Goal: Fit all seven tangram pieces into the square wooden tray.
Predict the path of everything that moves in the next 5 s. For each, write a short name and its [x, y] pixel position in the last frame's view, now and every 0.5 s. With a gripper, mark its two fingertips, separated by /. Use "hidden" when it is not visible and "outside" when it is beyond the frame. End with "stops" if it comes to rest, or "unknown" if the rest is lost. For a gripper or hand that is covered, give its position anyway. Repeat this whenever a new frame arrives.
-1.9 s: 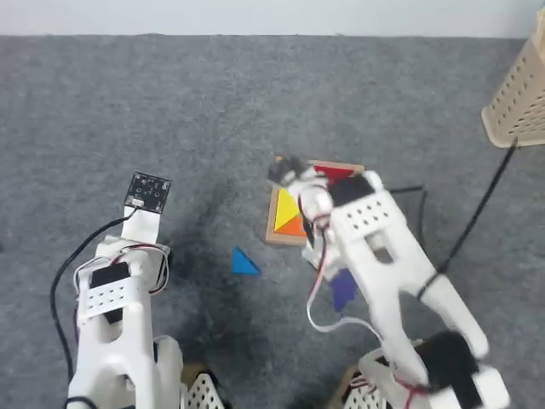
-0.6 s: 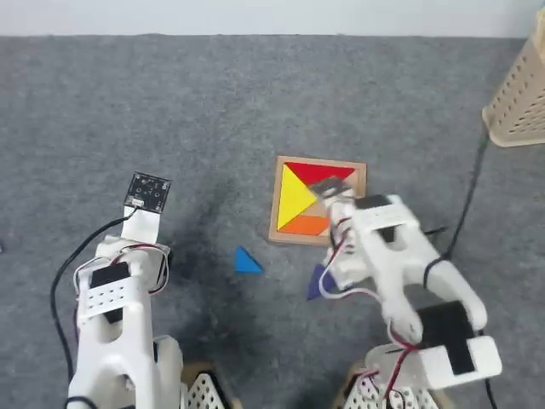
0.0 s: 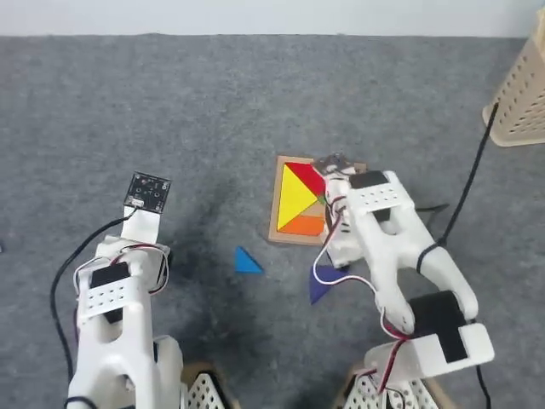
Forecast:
purple triangle piece: [323, 280] [322, 279] [322, 279] [322, 279] [328, 282] [329, 284] [328, 286] [327, 291] [326, 293] hidden hidden
right gripper: [334, 264]/[351, 258] [317, 265]/[334, 260] [306, 271]/[325, 270] [303, 270]/[323, 270] [311, 269]/[330, 269] [317, 274]/[335, 273] [315, 268]/[333, 266] [325, 269]/[337, 258] [327, 289]/[327, 272] [327, 302]/[320, 283] [328, 303]/[322, 284]

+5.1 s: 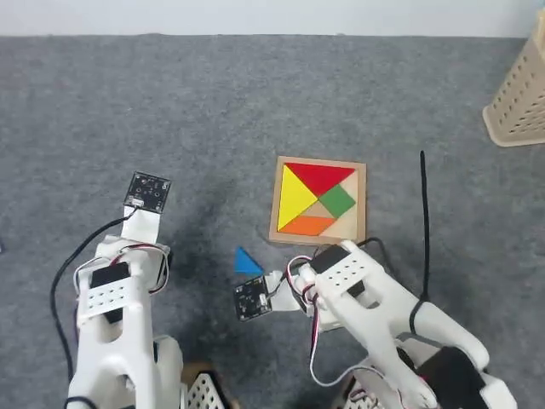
right gripper: [328, 303]/[323, 285] [331, 292]/[336, 277] [337, 265]/[351, 255] [343, 226]/[361, 227] [341, 211]/[357, 220] [344, 202]/[360, 213] [359, 189]/[376, 201] [358, 203]/[375, 208] [356, 217]/[375, 215] [336, 217]/[354, 212] [330, 222]/[348, 216]

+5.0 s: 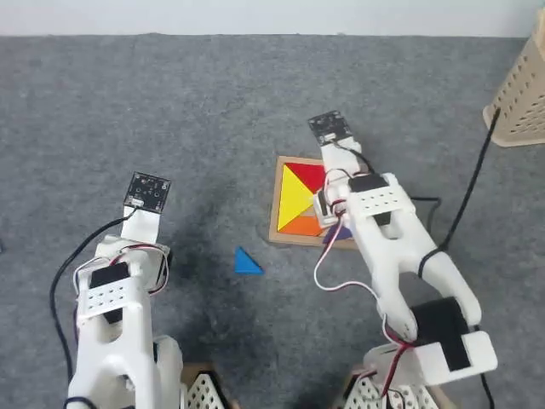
right gripper: [330, 222]/[348, 216] [336, 219]/[354, 214] [332, 220]/[351, 215] [335, 220]/[354, 216] [344, 224]/[363, 220] [343, 228]/[362, 223] [340, 223]/[359, 218] [344, 222]/[363, 217] [343, 225]/[362, 220] [328, 232]/[346, 226] [279, 251]/[295, 241]

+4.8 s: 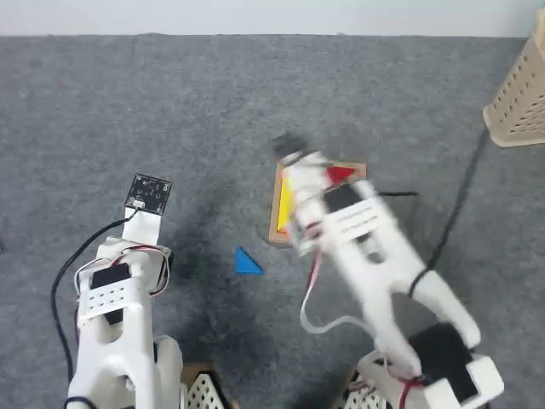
small blue triangle piece: [246, 262] hidden hidden hidden hidden [198, 233] [197, 233] [197, 233] [197, 233] [196, 233] [198, 229]
left gripper: [143, 267]/[163, 271] [143, 267]/[163, 271] [143, 267]/[163, 271] [143, 267]/[163, 271] [143, 267]/[163, 271] [143, 267]/[163, 271] [159, 244]/[179, 252] [174, 226]/[193, 237] [181, 228]/[200, 242] [187, 229]/[203, 243] [189, 225]/[204, 237]
right gripper: [305, 241]/[323, 233] [239, 267]/[254, 254] [233, 273]/[248, 258] [232, 272]/[247, 258] [232, 266]/[247, 253] [247, 243]/[264, 233] [322, 264]/[339, 256] [385, 284]/[403, 278] [387, 291]/[405, 285] [388, 296]/[406, 290] [388, 297]/[406, 291]

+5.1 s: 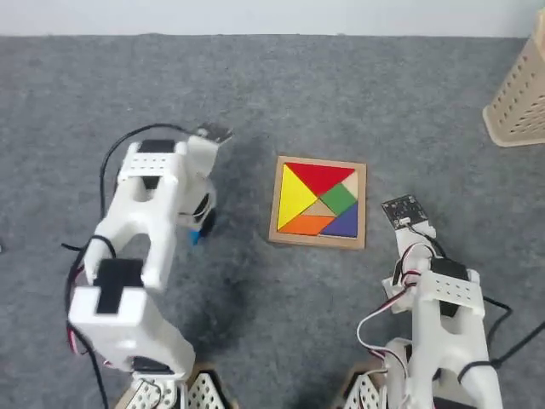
small blue triangle piece: [198, 228] hidden hidden [352, 183] stops
left gripper: [190, 224]/[204, 236] [294, 173]/[311, 180] [334, 174]/[353, 178] [342, 179]/[361, 181] [340, 179]/[362, 182] [337, 175]/[358, 178] [327, 166]/[348, 169] [272, 125]/[296, 125] [190, 156]/[224, 155] [129, 190]/[168, 188] [114, 219]/[152, 215]

